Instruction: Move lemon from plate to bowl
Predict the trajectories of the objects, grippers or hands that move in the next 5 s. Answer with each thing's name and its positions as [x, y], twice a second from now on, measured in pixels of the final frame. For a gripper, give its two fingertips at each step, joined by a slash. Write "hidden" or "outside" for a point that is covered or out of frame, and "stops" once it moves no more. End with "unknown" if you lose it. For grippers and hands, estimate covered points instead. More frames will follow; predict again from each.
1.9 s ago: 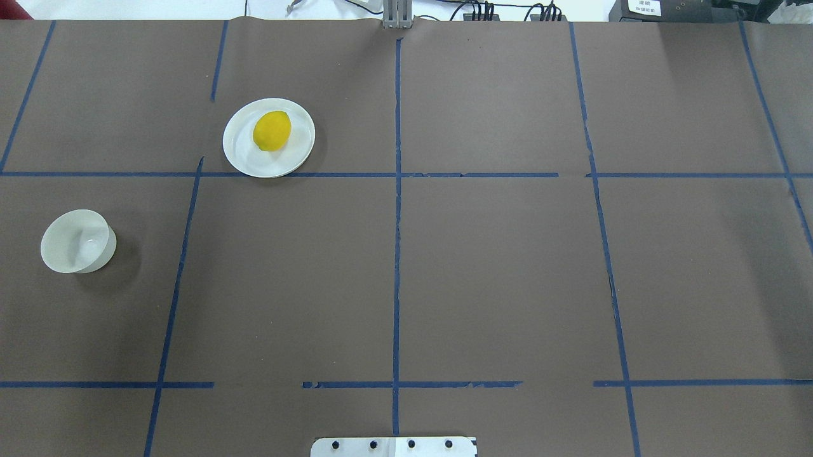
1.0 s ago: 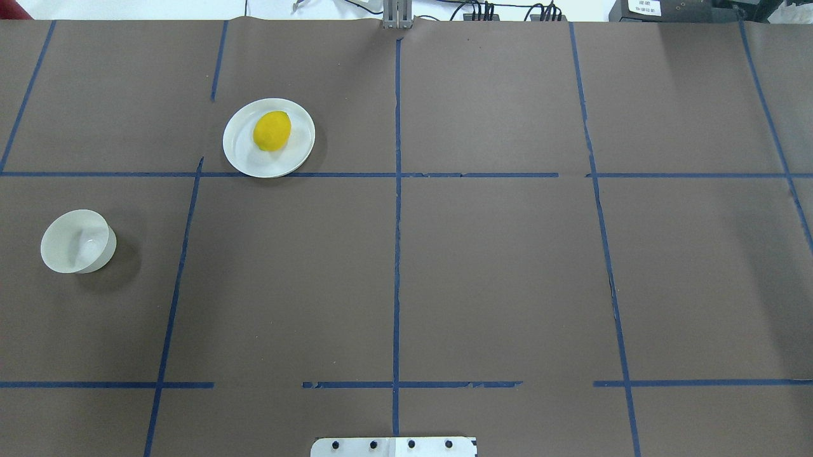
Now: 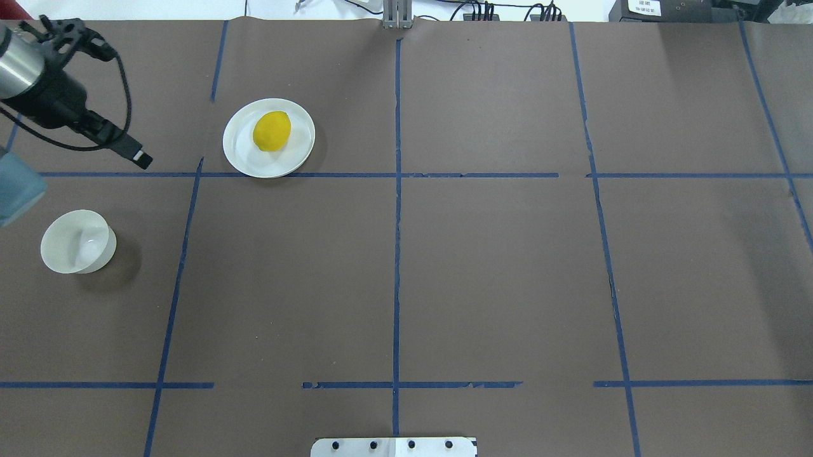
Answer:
yellow lemon: [272, 131] [272, 131] [272, 131] [272, 131] [272, 131] [272, 131] [240, 118] [167, 147] [103, 188] [56, 220] [56, 225]
black robot gripper: [149, 164]/[145, 159] [231, 154]/[228, 149] [266, 151]/[262, 144] [283, 141]/[278, 138] [290, 135]/[284, 133] [289, 140]/[281, 136] [259, 129]/[251, 128] [188, 159]/[181, 157] [128, 198]/[119, 197] [83, 227]/[75, 227] [84, 233]/[76, 233]

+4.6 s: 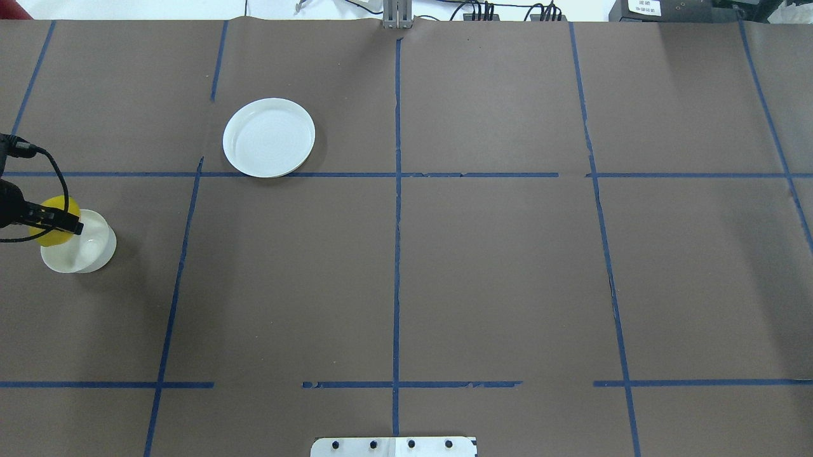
yellow lemon: [56, 221] [56, 227] [60, 231] [77, 244] stops
black robot gripper: [83, 228]/[75, 228] [84, 234]/[76, 234] [85, 239]/[78, 237] [88, 239]/[81, 237] [86, 246]/[80, 242] outside outside outside outside outside outside

